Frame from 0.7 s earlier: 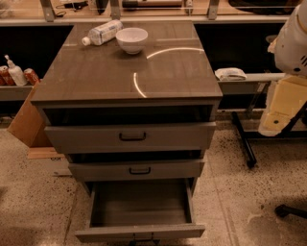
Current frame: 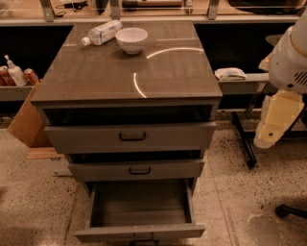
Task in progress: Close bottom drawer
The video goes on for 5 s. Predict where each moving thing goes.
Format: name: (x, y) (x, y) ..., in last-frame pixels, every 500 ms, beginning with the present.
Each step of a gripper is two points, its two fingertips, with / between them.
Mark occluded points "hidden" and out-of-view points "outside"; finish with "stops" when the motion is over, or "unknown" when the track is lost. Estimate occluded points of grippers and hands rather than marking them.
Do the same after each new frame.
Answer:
robot gripper with yellow fingers: (261, 145)/(260, 66) (252, 165)/(247, 91) (243, 184)/(234, 116) (234, 205)/(224, 141) (225, 226)/(215, 167) (221, 231)/(210, 173) (212, 243)/(200, 189) (207, 244)/(194, 199) (201, 244)/(188, 210) (198, 244)/(185, 221) (201, 244)/(188, 235)

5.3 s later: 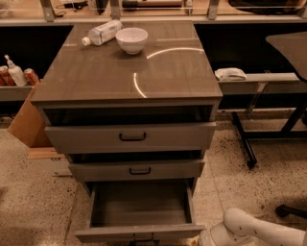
grey bottom drawer with black handle: (141, 211) (141, 211) (141, 211) (141, 209) (141, 202) (140, 201) (140, 198) (140, 196) (140, 194) stops
robot gripper with yellow fingers: (202, 244)/(189, 244) outside outside (173, 244)/(171, 244) (167, 243)/(166, 238) (165, 236)/(163, 232) (163, 227)/(162, 223) (160, 219)/(158, 215) (158, 212)/(156, 208) (157, 207)/(155, 204) (156, 204)/(155, 200)

